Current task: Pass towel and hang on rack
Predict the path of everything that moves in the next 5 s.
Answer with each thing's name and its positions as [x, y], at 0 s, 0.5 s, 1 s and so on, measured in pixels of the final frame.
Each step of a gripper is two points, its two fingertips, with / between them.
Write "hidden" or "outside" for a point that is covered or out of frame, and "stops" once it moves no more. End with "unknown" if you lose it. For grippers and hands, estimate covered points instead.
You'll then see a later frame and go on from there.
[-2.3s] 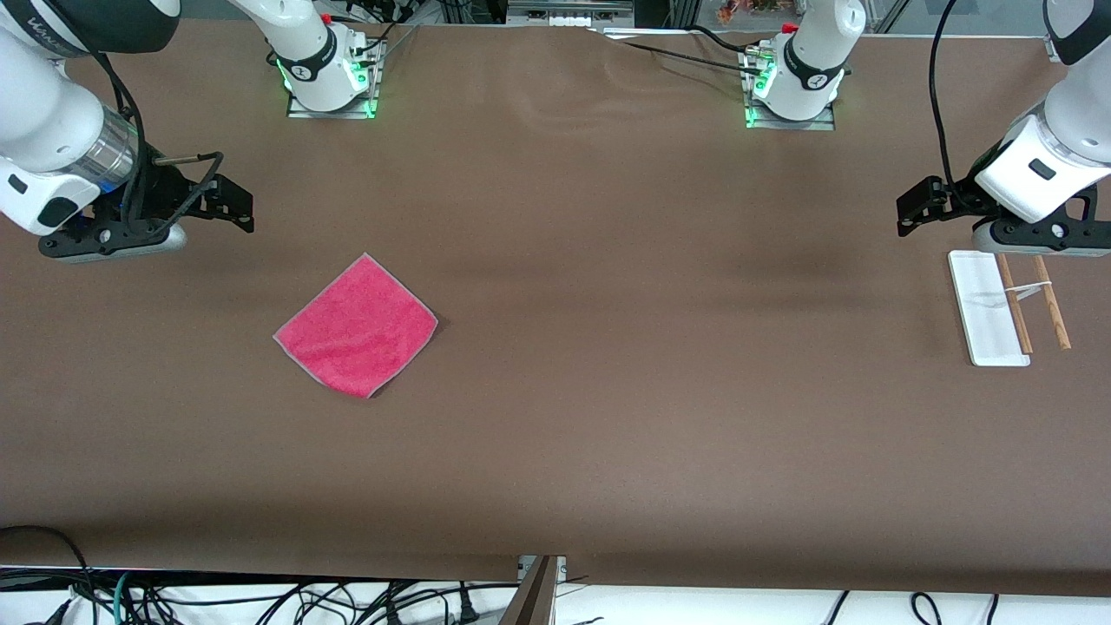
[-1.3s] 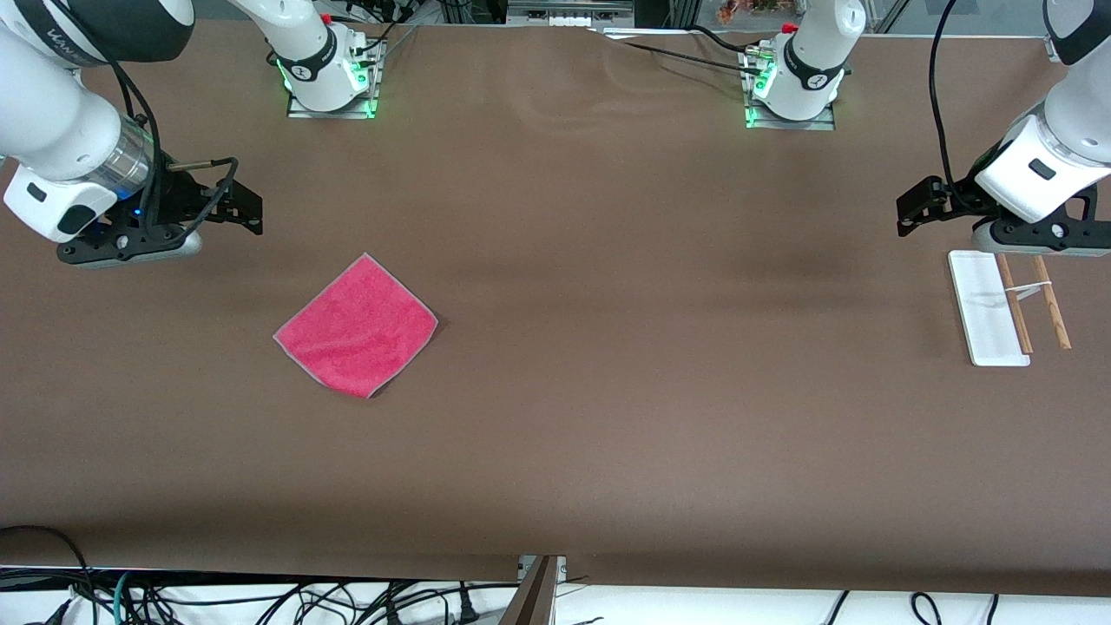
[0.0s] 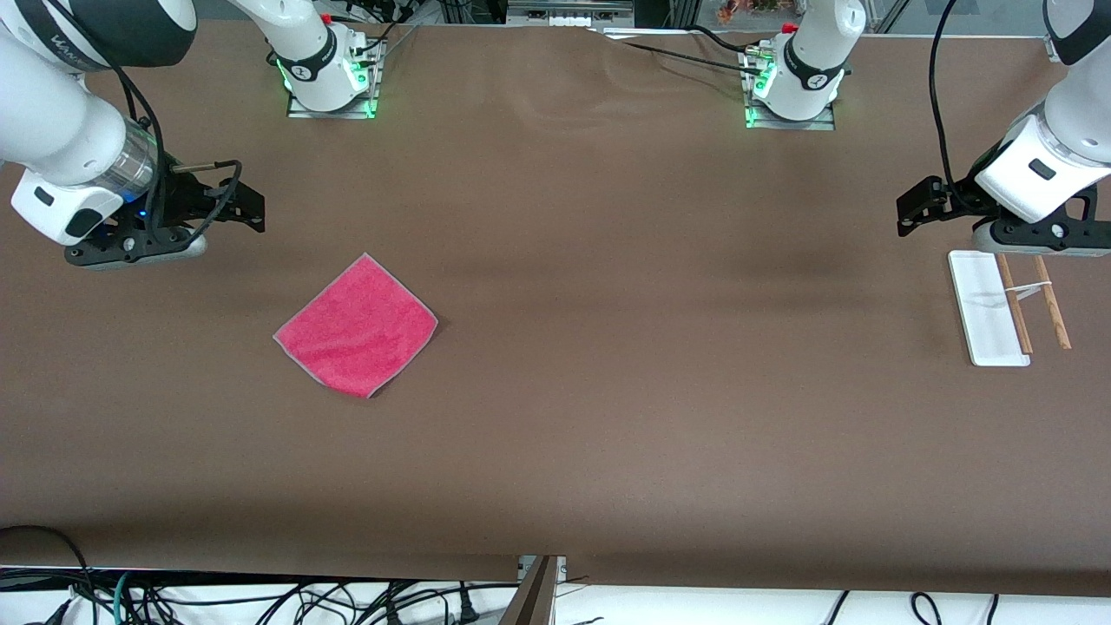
pink towel: [356, 326] [356, 326] [356, 326] [356, 326] [356, 326] [356, 326] [356, 326] [359, 328] [363, 330] [381, 330] [466, 311]
robot's right gripper: [194, 236]/[259, 227] [199, 239]/[262, 230] [254, 274]/[311, 271] [378, 305]/[424, 311] [406, 312]/[450, 316] [407, 315]/[447, 318] [408, 319]/[442, 321] [420, 321]/[429, 322] [423, 324]/[424, 324] [439, 315]/[440, 315] [483, 287]/[484, 288]

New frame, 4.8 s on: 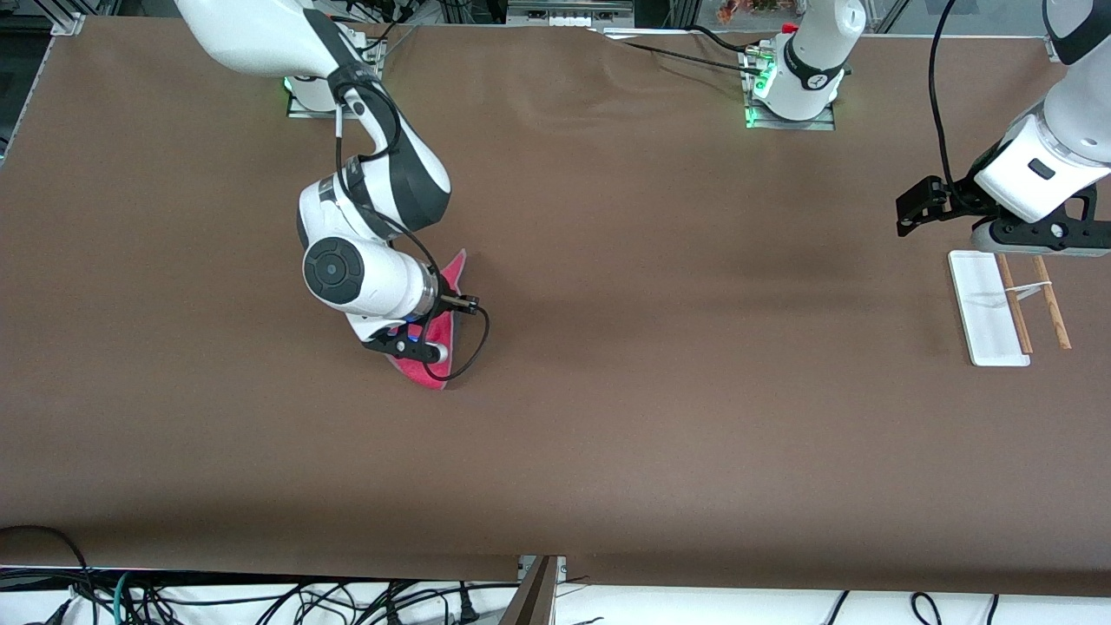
pink towel: [427, 325] [513, 294] [585, 256] [639, 251] [678, 245] [700, 246] [691, 243] [696, 245] [694, 245] [688, 248] [661, 343]
robot's left gripper: [901, 231]/[970, 234] [901, 231]/[970, 234] [901, 231]/[970, 234] [892, 229]/[960, 234] [804, 233]/[855, 251] [735, 236]/[757, 276] [715, 263]/[718, 315] [720, 304]/[716, 360] [694, 301]/[689, 331] [688, 309]/[688, 310] [697, 307]/[696, 308]
robot's right gripper: [458, 304]/[459, 304] [515, 269]/[516, 269] [597, 223]/[597, 224] [660, 203]/[661, 204] [706, 192]/[706, 193] [717, 194]/[717, 195] [717, 194]/[718, 195] [717, 194]/[718, 195] [718, 194]/[718, 195] [718, 194]/[718, 195] [707, 193]/[710, 218]

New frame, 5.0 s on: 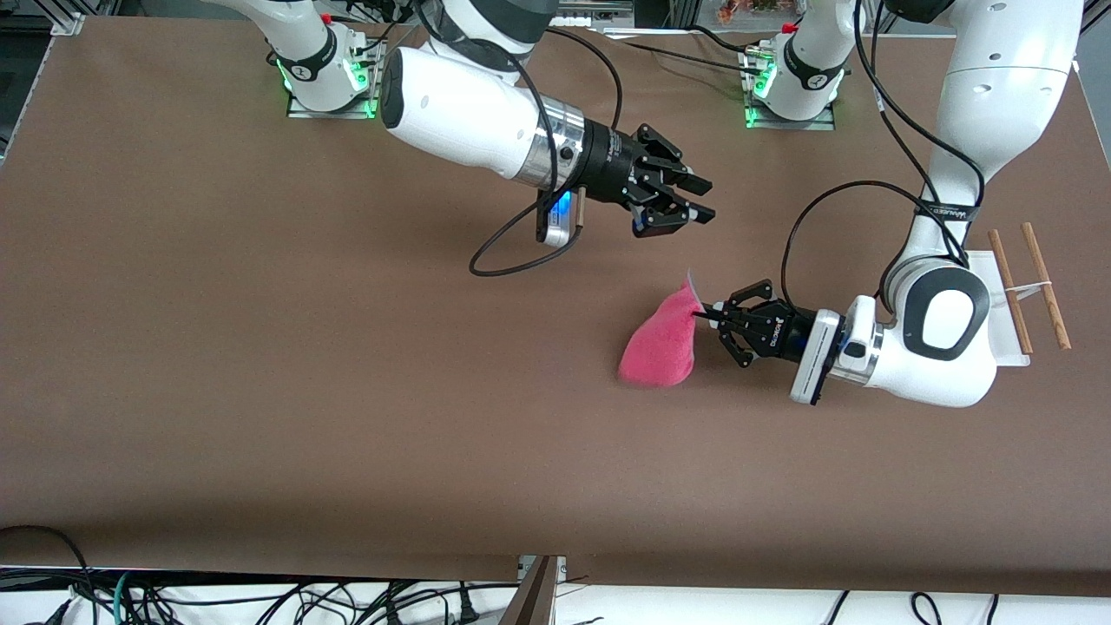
pink towel: [661, 342] [707, 351] [826, 325] [952, 320] [1015, 301] [1023, 294] [1017, 293] stops
robot's left gripper: [696, 307]/[696, 308] [747, 307]/[747, 308] [883, 301]/[883, 302] [1035, 282]/[1035, 283] outside outside outside outside [1099, 262]/outside [1007, 272]/[1065, 300] [911, 241]/[975, 250]
robot's right gripper: [708, 192]/[710, 217] [612, 210]/[621, 274] [435, 222]/[463, 268] [243, 216]/[292, 233] [181, 229]/[241, 233] [174, 236]/[236, 237] [166, 235]/[231, 236] [153, 239]/[220, 240] stops

